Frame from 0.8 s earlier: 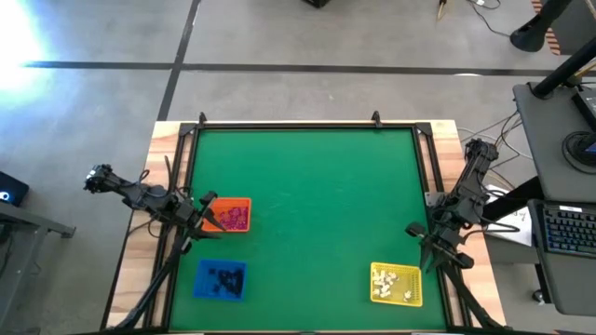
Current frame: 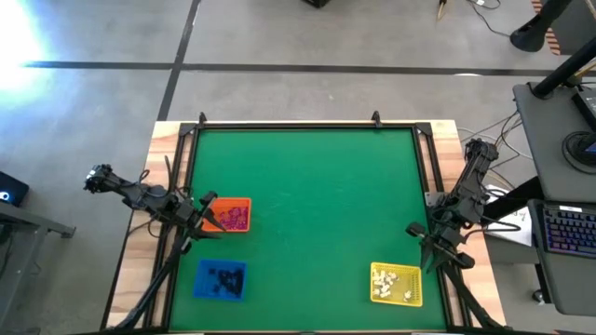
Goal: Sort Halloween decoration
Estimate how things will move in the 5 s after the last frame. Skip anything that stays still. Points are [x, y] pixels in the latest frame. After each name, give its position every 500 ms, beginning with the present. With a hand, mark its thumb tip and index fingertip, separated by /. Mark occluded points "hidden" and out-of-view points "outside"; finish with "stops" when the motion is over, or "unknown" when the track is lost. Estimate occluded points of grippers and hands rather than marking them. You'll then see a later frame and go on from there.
gloved human hand: outside outside outside outside outside [594, 287]/[583, 278] [565, 273]/[539, 268] stops

